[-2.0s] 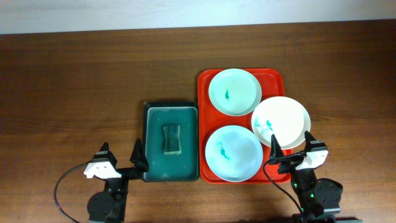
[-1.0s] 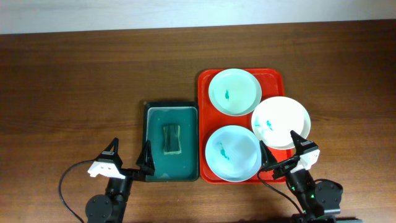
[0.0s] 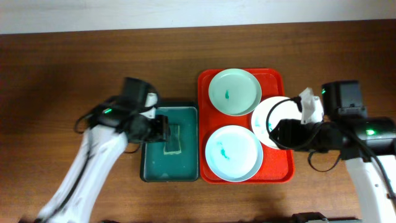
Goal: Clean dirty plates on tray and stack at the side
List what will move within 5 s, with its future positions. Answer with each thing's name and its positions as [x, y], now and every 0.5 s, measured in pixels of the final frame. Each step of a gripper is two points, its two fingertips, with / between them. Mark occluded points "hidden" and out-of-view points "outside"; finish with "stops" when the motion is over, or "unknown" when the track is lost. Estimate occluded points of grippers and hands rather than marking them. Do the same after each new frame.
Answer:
green and yellow sponge: [172, 139] [172, 139] [170, 142] [174, 138] [180, 132] [196, 134] [227, 146] [220, 143] [218, 146] [228, 136] [210, 133]
light blue plate: [234, 154] [234, 154] [234, 154] [233, 152] [233, 150] [233, 148] [235, 146] stops
robot's left gripper: [150, 133]/[169, 132] [174, 147]/[174, 147] [170, 130]/[170, 130] [164, 140]/[173, 140] [173, 120]/[173, 120] [213, 123]/[213, 123] [225, 139]/[225, 139] [240, 138]/[240, 138] [224, 148]/[224, 148] [243, 133]/[243, 133] [218, 133]/[218, 133]
robot's right gripper: [271, 136]/[288, 139] [266, 152]/[281, 156] [266, 152]/[281, 155] [269, 160]/[286, 165] [261, 154]/[263, 155] [261, 155]/[261, 155] [261, 156]/[261, 156] stops

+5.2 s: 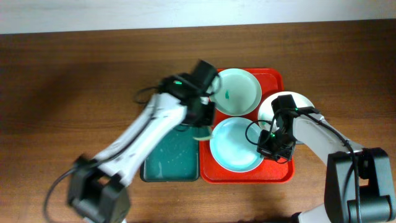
green and yellow sponge: [203, 132] [187, 136] [171, 140] hidden hidden hidden hidden hidden hidden [171, 140] [171, 140]
light blue plate: [238, 144] [241, 135] [245, 125] [222, 122] [198, 118] [179, 115] [180, 111] [180, 108] [228, 112] [355, 101] [342, 133]
robot's left gripper: [205, 122]/[205, 122] [168, 135]/[176, 135] [150, 118]/[181, 115] [103, 127]/[136, 114] stops
robot's right gripper: [263, 157]/[263, 157] [266, 153]/[266, 153] [275, 132]/[275, 132] [214, 115]/[214, 114] [209, 113]/[209, 113] [210, 112]/[210, 112] [209, 106]/[209, 106] [210, 107]/[210, 107] [205, 126]/[205, 125] [373, 129]/[373, 129] [351, 153]/[354, 158]

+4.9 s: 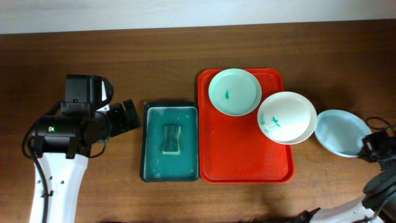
green and yellow sponge: [171, 140] [171, 140] [171, 140] [171, 140] [171, 140] [171, 140] [171, 146] [170, 150] [169, 150] [170, 149] [181, 125]
white plate: [287, 118] [286, 118] [286, 118] [286, 118] [270, 124] [240, 147] stops
robot's left gripper: [103, 127]/[136, 114] [103, 127]/[136, 114] [103, 127]/[136, 114] [103, 127]/[136, 114] [103, 127]/[136, 115] [104, 124]/[136, 112] [168, 147]/[179, 147] [162, 134]/[180, 135] [159, 138]/[177, 139] [170, 151]/[170, 151] [176, 118]/[176, 118]
robot's right gripper: [358, 156]/[359, 157] [322, 113]/[336, 124] [311, 117]/[324, 123] [306, 118]/[315, 123] [298, 133]/[298, 133] [271, 134]/[277, 136] [273, 127]/[282, 128] [273, 127]/[282, 128] [273, 129]/[283, 130] [275, 141]/[285, 143] [263, 145]/[270, 146]

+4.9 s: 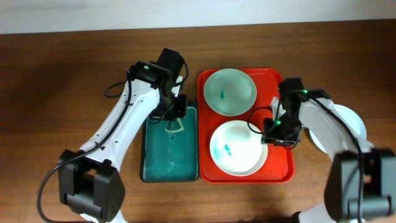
green and yellow sponge: [174, 125] [207, 125] [228, 149] [218, 141] [212, 144] [192, 133] [168, 144] [168, 139] stops
white plate: [239, 148] [235, 143] [233, 143] [233, 143] [231, 144] [231, 145] [231, 145] [231, 130] [179, 128] [179, 119] [178, 110]
robot's left gripper: [176, 118]/[176, 118] [210, 117]/[210, 117] [231, 144]/[231, 144] [224, 137]/[224, 137] [216, 144]/[216, 144] [201, 130]/[201, 130] [167, 140]/[170, 140] [117, 111]/[151, 103] [93, 116]/[129, 104] stops
robot's right gripper: [262, 143]/[273, 144] [259, 149]/[260, 149] [258, 150]/[259, 150] [257, 150]/[258, 151] [256, 151]/[257, 151] [256, 153]/[257, 153] [257, 154]/[257, 154] [259, 136]/[259, 136] [207, 124]/[207, 124] [211, 108]/[211, 108] [211, 106]/[211, 106]

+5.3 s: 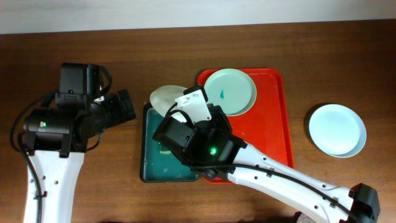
white plate: [178, 105] [232, 107] [328, 106] [339, 130] stops
pale green plate: [230, 92] [230, 92] [230, 92] [230, 92] [230, 92] [242, 111] [242, 139] [236, 149] stops
robot's left gripper: [93, 116]/[129, 104] [93, 116]/[129, 104] [92, 116]/[128, 104] [92, 116]/[128, 104] [92, 116]/[128, 104] [92, 116]/[128, 104] [92, 116]/[128, 104] [139, 131]/[163, 128] [171, 149]/[171, 149] [163, 131]/[176, 131] [160, 129]/[176, 130]
robot's right gripper: [211, 106]/[211, 106] [228, 105]/[228, 105] [360, 138]/[360, 138] [328, 108]/[338, 118] [248, 90]/[264, 89] [273, 107]/[273, 107] [262, 154]/[263, 155] [268, 131]/[282, 132] [267, 133]/[282, 134] stops

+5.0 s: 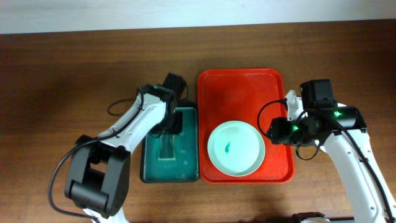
green and yellow sponge: [166, 146] [165, 148] [165, 141] [166, 133] [193, 132] [227, 139] [218, 142] [223, 148] [203, 139] [175, 129] [169, 145]
pale green plate: [236, 149] [236, 149] [236, 149] [237, 148] [236, 146] stops
robot's left gripper: [163, 132]/[173, 133] [164, 145]/[167, 145] [167, 126]/[167, 126] [166, 127]/[166, 127] [187, 119]/[187, 119] [233, 136]/[233, 136] [208, 134]/[208, 134] [238, 141]/[238, 141] [208, 141]/[208, 141] [172, 120]/[172, 120] [165, 135]/[177, 135]
robot's right gripper: [267, 135]/[282, 136] [267, 135]/[282, 136] [272, 134]/[288, 137] [262, 141]/[274, 143] [260, 146]/[260, 146] [259, 146]/[259, 146] [257, 146]/[257, 146] [257, 146]/[257, 146] [257, 147]/[257, 147] [258, 148]/[258, 148] [261, 152]/[262, 152]

